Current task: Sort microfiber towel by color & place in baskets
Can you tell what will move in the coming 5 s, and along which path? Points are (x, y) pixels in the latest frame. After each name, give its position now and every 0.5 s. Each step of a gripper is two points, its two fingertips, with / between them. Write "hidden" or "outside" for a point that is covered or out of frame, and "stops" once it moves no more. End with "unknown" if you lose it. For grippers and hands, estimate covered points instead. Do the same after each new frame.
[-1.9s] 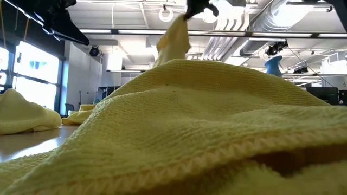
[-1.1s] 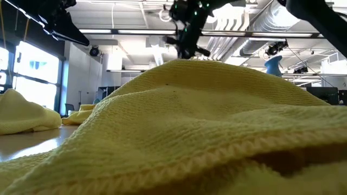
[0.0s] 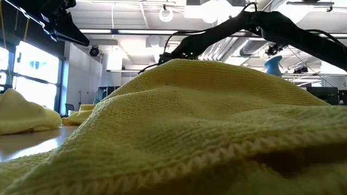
yellow microfiber towel: (190, 133) (190, 133) (190, 133) (190, 133) (190, 133) (190, 133) (190, 133) (190, 133) (190, 134) (190, 138) (189, 103)
robot's left gripper: (90, 45)/(90, 44) (90, 45)/(90, 44) (90, 46)/(90, 44) (91, 50)/(92, 48) (92, 57)/(93, 54) (107, 52)/(108, 48) (136, 34)/(137, 31) (172, 1)/outside (196, 51)/(202, 35) (179, 118)/(186, 110) (192, 21)/(192, 21)
robot's right gripper: (173, 115)/(176, 115) (175, 83)/(181, 84) (183, 72)/(184, 72) (186, 64)/(186, 64) (181, 62)/(181, 62) (210, 58)/(210, 58) (256, 66)/(256, 66) (275, 53)/(275, 53) (306, 58)/(306, 58) (319, 55)/(319, 55) (319, 54)/(319, 54)

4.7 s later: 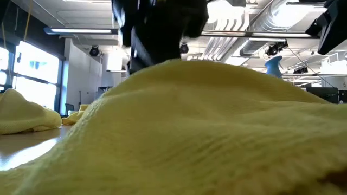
yellow microfiber towel: (189, 135) (189, 81) (187, 38) (181, 42) (180, 67) (176, 86) (174, 96) (173, 102) stops
robot's left gripper: (183, 98)/(184, 97) outside outside (173, 1)/(173, 1) (179, 29)/(179, 29) (172, 58)/(172, 58) (179, 75)/(179, 75) (180, 104)/(183, 104) (179, 108)/(186, 106) (179, 77)/(186, 74) (193, 39)/(199, 36)
robot's right gripper: (323, 54)/(323, 54) (317, 54)/(317, 54) (322, 80)/(322, 80) (307, 82)/(307, 82) (280, 85)/(280, 85) (278, 86)/(278, 86) (277, 86)/(277, 86) (277, 86)/(277, 86) (278, 86)/(278, 86) (282, 87)/(282, 87) (281, 87)/(281, 87)

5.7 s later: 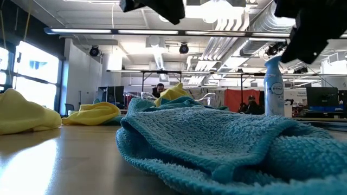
blue microfiber towel: (233, 150) (233, 150) (233, 150) (233, 150) (233, 150) (224, 148) (201, 144) (127, 35) (3, 35) hidden hidden
robot's left gripper: (180, 24)/(183, 21) (132, 10)/(133, 6) outside (163, 11)/outside (206, 69)/(219, 57) (186, 130)/(199, 130) (165, 98)/(165, 98) outside outside outside outside
robot's right gripper: (282, 62)/(282, 62) (254, 48)/(254, 48) (259, 45)/(259, 45) (290, 55)/(290, 56) (330, 63)/(330, 63) (330, 61)/(330, 61) (330, 62)/(330, 62) (323, 61)/(323, 61) (310, 60)/(310, 60) (277, 57)/(277, 57) (262, 57)/(262, 57)

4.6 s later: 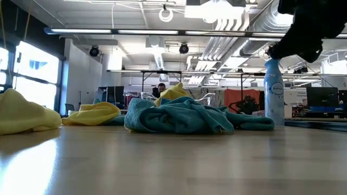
robot's left gripper: outside outside outside outside outside outside (20, 14)/(7, 2) (89, 25)/(84, 20) (108, 24)/(101, 18) (111, 25)/(105, 19) (101, 40)/(94, 34)
robot's right gripper: (272, 57)/(272, 57) (261, 56)/(261, 56) (261, 56)/(261, 56) (261, 56)/(261, 56) (261, 56)/(261, 56) (261, 56)/(261, 56) (264, 53)/(264, 53) (345, 39)/(345, 39) outside outside outside

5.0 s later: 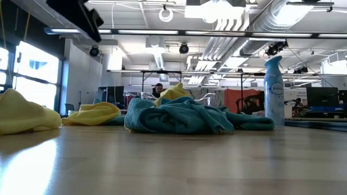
yellow microfiber towel: hidden (316, 42) (258, 50) (213, 57) (185, 55) (190, 65) (188, 79) (190, 88) (193, 97) stops
blue microfiber towel: hidden (308, 116) (283, 114) (278, 119) stops
robot's left gripper: (101, 40)/(94, 34) (85, 58)/(79, 50) (87, 43)/(81, 34) (94, 36)/(89, 27) (101, 40)/(98, 32) (106, 44)/(106, 39) (108, 48)/(109, 44) stops
robot's right gripper: outside outside outside outside outside (198, 21)/(198, 21) (168, 53)/(168, 53) (192, 77)/(192, 77) (191, 101)/(191, 101) (192, 110)/(192, 110) (187, 96)/(193, 98)

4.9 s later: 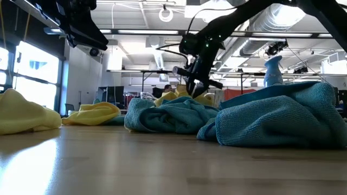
teal microfiber towel: (178, 116) (178, 116) (178, 116) (178, 116) (178, 116) (178, 116) (178, 116) (178, 116) (178, 116) (178, 116) (178, 108)
robot's left gripper: (108, 49)/(108, 44) (107, 49)/(108, 44) (107, 49)/(108, 44) (107, 49)/(108, 44) (107, 49)/(108, 44) (107, 49)/(108, 43) (110, 49)/(110, 42) (145, 49)/(147, 41) (181, 77)/(188, 76) (184, 104)/(189, 105) (185, 81)/(185, 81)
robot's right gripper: (187, 99)/(191, 101) (188, 77)/(193, 78) (186, 97)/(186, 97) (188, 112)/(188, 112) (190, 83)/(190, 83) (194, 59)/(194, 59) (232, 43)/(232, 43) (266, 76)/(266, 76) (287, 89)/(287, 89) (292, 78)/(292, 78) (289, 79)/(289, 79)

